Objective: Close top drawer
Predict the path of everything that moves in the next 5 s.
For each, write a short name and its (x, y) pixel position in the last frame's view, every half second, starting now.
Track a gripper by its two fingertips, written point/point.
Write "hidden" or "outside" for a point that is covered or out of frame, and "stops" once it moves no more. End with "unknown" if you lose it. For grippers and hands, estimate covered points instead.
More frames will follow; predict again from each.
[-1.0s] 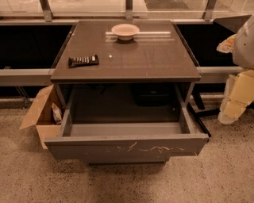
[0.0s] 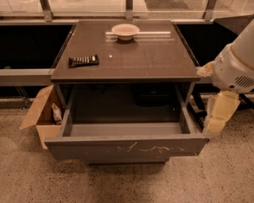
robot gripper with yellow fingers: (197, 73)/(209, 135) (180, 94)/(193, 151) (171, 104)/(186, 160) (163, 114)/(179, 167) (150, 134)/(166, 175) (151, 155)/(157, 168) (153, 166)/(156, 170) (157, 165)/(160, 169) (160, 162)/(163, 166) (160, 152)/(166, 170) (161, 146)/(169, 170)

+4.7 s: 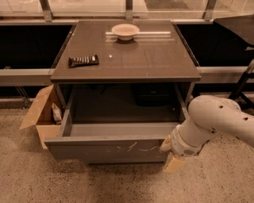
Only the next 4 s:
grey scratched top drawer: (126, 121) (126, 117) (126, 114) (126, 111) (126, 111) (126, 111) (126, 106) (126, 100) (126, 93)
robot gripper with yellow fingers: (160, 149)/(167, 171) (162, 144)/(170, 170) (163, 139)/(173, 169) (166, 136)/(175, 164) (172, 135)/(177, 149) (177, 134)/(180, 138) (178, 124)/(186, 141) (178, 113)/(191, 145) (181, 104)/(194, 143)

